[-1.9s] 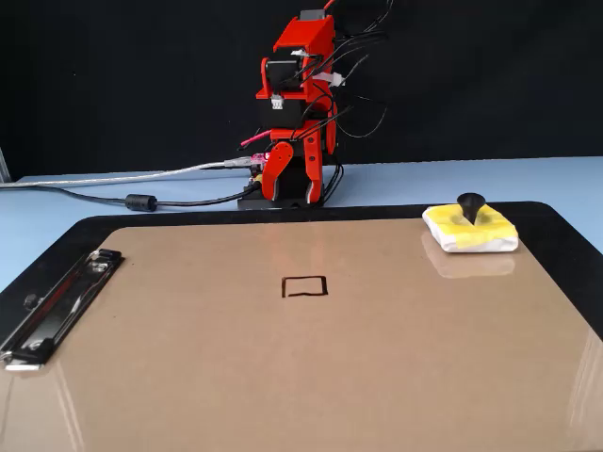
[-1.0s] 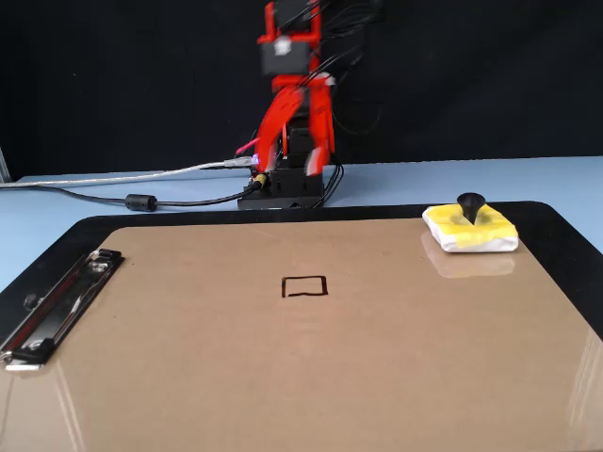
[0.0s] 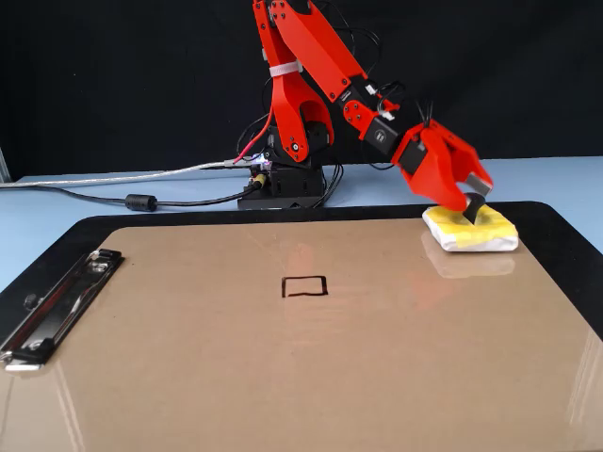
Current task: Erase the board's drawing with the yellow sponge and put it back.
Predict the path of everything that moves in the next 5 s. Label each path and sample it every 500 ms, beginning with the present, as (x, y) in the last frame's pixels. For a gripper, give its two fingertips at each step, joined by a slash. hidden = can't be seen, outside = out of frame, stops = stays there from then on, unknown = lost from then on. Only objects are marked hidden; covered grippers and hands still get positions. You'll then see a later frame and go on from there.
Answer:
yellow sponge with black knob: (470, 227) (470, 227) (471, 228) (465, 228) (420, 223) (326, 222) (307, 256) (297, 266) (296, 291) (316, 285) (321, 255)
red robot gripper: (465, 208)/(489, 191) (461, 222)/(486, 201) (464, 228)/(488, 210) (467, 226)/(482, 213) (416, 221)/(437, 210) (311, 220)/(340, 218) (290, 253)/(319, 251) (279, 261)/(309, 260) (277, 286)/(309, 285) (299, 281)/(331, 279) (306, 252)/(334, 250)

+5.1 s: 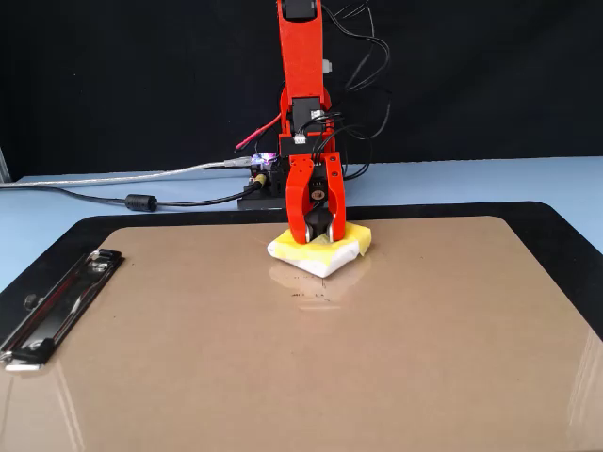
yellow sponge with black knob: (319, 246) (301, 261) (287, 292) (313, 297) (322, 287) (350, 254) (438, 189) (493, 191) (469, 199) (467, 209) (466, 217)
red robot gripper: (305, 243)/(333, 241) (283, 256)/(313, 255) (268, 285)/(301, 285) (294, 291)/(329, 290) (305, 281)/(338, 280) (339, 247)/(373, 243) (439, 184)/(462, 173) (501, 189)/(510, 174) (476, 199)/(486, 184) (475, 204)/(489, 189) (469, 174)/(492, 157)

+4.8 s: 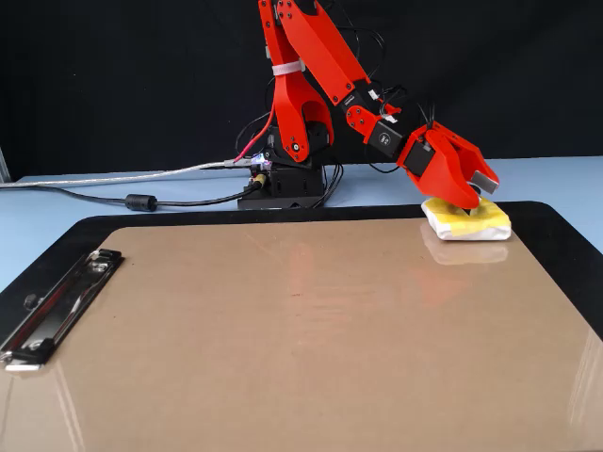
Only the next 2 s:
red robot gripper: (478, 205)/(496, 188) (457, 127)/(486, 110) (312, 177)/(353, 174) (279, 195)/(318, 197) (278, 199)/(316, 200)

